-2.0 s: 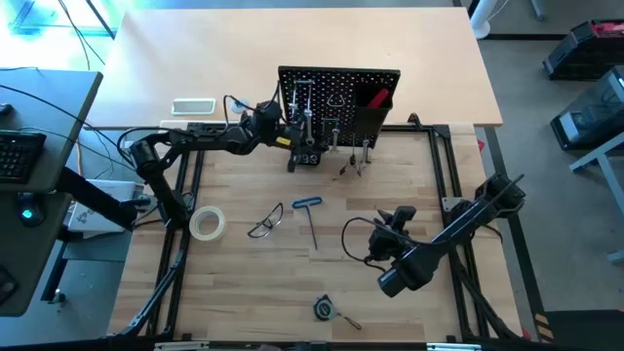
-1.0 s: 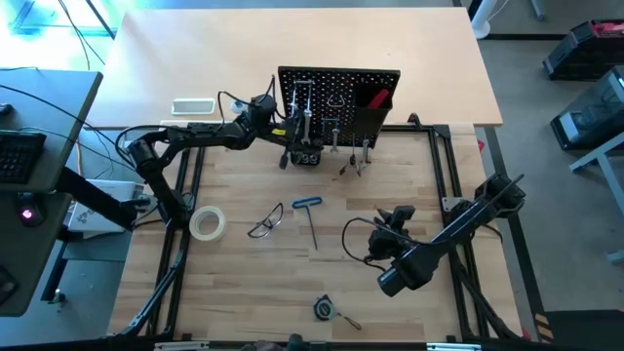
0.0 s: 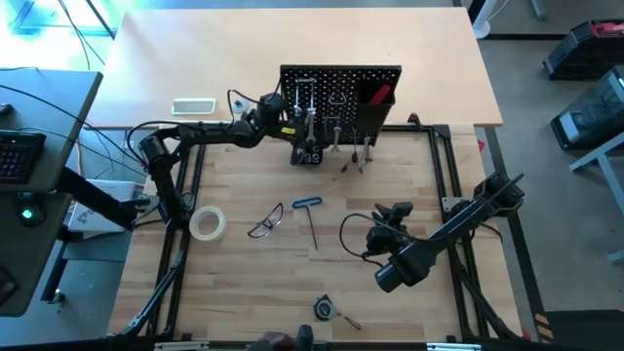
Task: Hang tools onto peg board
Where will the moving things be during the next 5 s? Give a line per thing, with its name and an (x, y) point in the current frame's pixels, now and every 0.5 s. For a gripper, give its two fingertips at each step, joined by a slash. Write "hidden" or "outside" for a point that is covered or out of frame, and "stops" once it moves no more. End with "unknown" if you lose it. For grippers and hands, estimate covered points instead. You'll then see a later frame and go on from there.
robot's left gripper: (328, 141)/(328, 142) (329, 142)/(329, 143) (331, 140)/(331, 141) (327, 137)/(327, 139) (326, 139)/(326, 140) (328, 136)/(328, 137) (329, 136)/(329, 137) (326, 143)/(326, 144) (320, 152)/(320, 153) (304, 156)/(304, 157) (303, 166)/(303, 167)

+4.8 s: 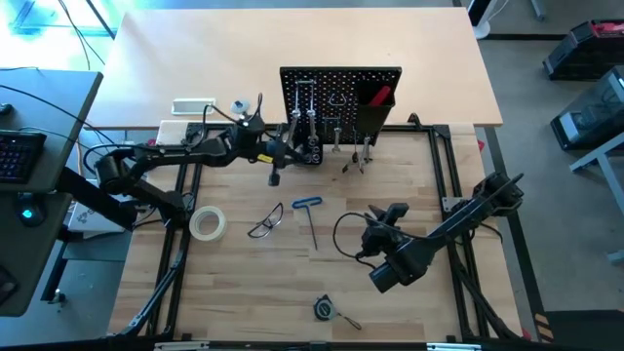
robot's left gripper: (305, 159)/(305, 160) (300, 168)/(300, 169) (298, 133)/(297, 134) (299, 124)/(299, 125) (305, 119)/(305, 121) (305, 111)/(305, 113) (304, 115)/(304, 123) (294, 115)/(294, 128) (278, 137)/(279, 150) (276, 205)/(273, 216) (279, 231)/(274, 243)
robot's right gripper: (366, 212)/(370, 206) (363, 213)/(367, 206) (358, 206)/(362, 199) (356, 204)/(359, 198) (355, 205)/(359, 198) (355, 205)/(359, 198) (355, 205)/(358, 198) (355, 208)/(359, 201) (354, 217)/(357, 210) (333, 266)/(333, 257) (321, 262)/(321, 246)

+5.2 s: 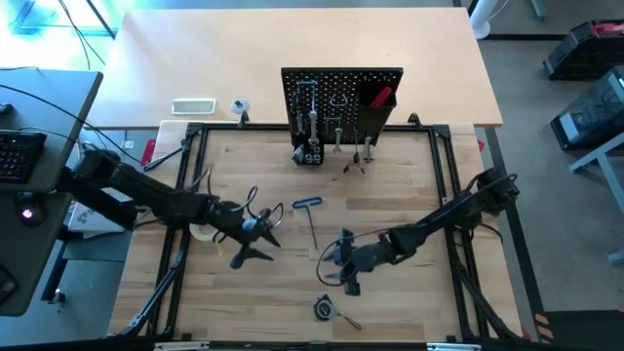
tape measure: (325, 309) (325, 309) (325, 309) (325, 309) (324, 308) (324, 307) (325, 308) (328, 313) (328, 312) (332, 305) (333, 295)
robot's left gripper: (280, 247)/(274, 259) (289, 266)/(283, 277) (296, 286)/(289, 298) (305, 291)/(297, 303) (306, 283)/(300, 295) (310, 285)/(303, 297) (311, 294)/(303, 305) (320, 301)/(312, 312) (325, 292)/(318, 303) (323, 297)/(316, 308) (321, 301)/(313, 312)
robot's right gripper: (325, 276)/(323, 260) (331, 305)/(329, 288) (333, 329)/(334, 311) (335, 325)/(338, 308) (339, 284)/(340, 269) (342, 294)/(346, 278) (324, 316)/(326, 299) (327, 318)/(327, 301) (327, 330)/(327, 313) (332, 311)/(332, 295) (349, 289)/(350, 274)

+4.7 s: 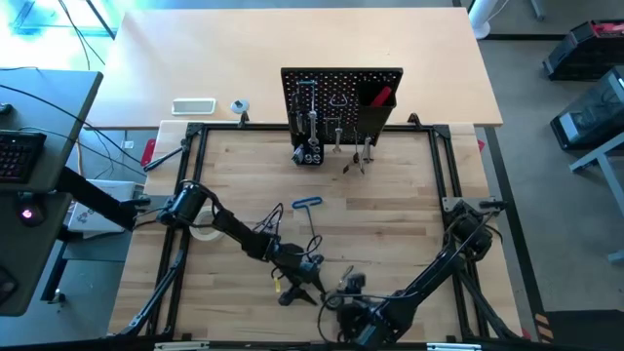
tape measure: (334, 300) (333, 292) (331, 285) (327, 280) (323, 275) (321, 272) (321, 273) (321, 272) (323, 262) (325, 242) (323, 205)
robot's left gripper: (323, 297)/(316, 308) (322, 301)/(314, 312) (322, 294)/(316, 305) (327, 284)/(321, 295) (300, 272)/(295, 282) (282, 272)/(277, 281) (278, 270)/(274, 279) (279, 271)/(274, 280) (278, 268)/(274, 278) (282, 264)/(280, 272) (279, 257)/(278, 264)
robot's right gripper: (337, 303)/(337, 288) (349, 290)/(351, 274) (337, 294)/(338, 278) (333, 292)/(337, 276) (319, 285)/(323, 269) (319, 284)/(322, 269) (323, 282)/(325, 269) (329, 277)/(329, 274) (326, 274)/(326, 274) (322, 227)/(322, 227) (327, 186)/(327, 186)

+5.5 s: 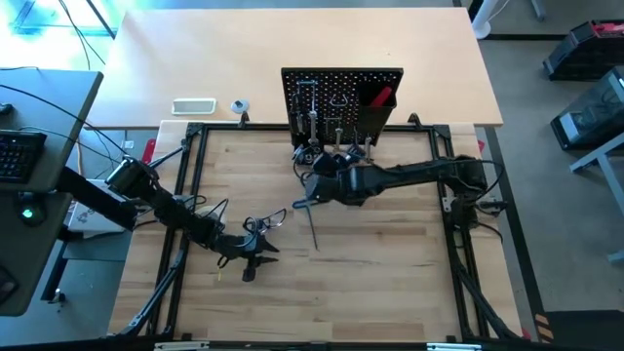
tape measure: (325, 172) (342, 176) (350, 179) (336, 178) (334, 168) (335, 163) (335, 161) (334, 159) (333, 157) stops
robot's right gripper: (330, 155)/(330, 155) (336, 157)/(336, 157) (354, 168)/(354, 168) (335, 161)/(335, 161) (334, 151)/(334, 151) (336, 146)/(336, 146) (332, 145)/(332, 145) (329, 146)/(329, 146) (334, 140)/(334, 140) stops

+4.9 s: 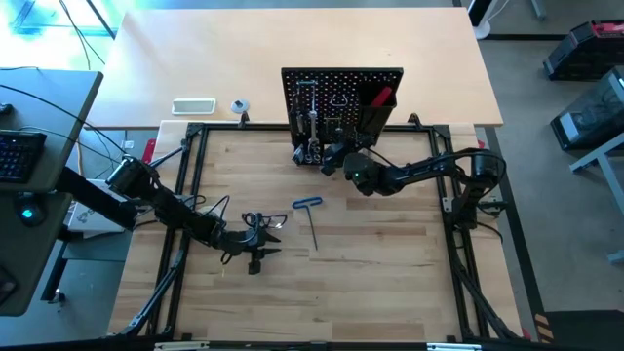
blue T-handle hex key: (310, 216) (310, 216) (310, 216) (310, 216) (310, 216) (310, 220) (312, 231) (315, 248) (317, 254) stops
robot's left gripper: (281, 243)/(281, 250) (281, 243)/(281, 250) (281, 243)/(281, 250) (280, 247)/(279, 254) (281, 248)/(281, 255) (281, 250)/(280, 258) (281, 249)/(281, 256) (293, 254)/(292, 261) (299, 251)/(300, 261) (311, 248)/(310, 261) (317, 246)/(316, 259)
robot's right gripper: (335, 136)/(335, 136) (333, 140)/(338, 137) (329, 152)/(338, 146) (312, 202)/(318, 193) (306, 225)/(311, 217) (307, 221)/(312, 215) (322, 244)/(322, 244) (320, 251)/(320, 251) stops

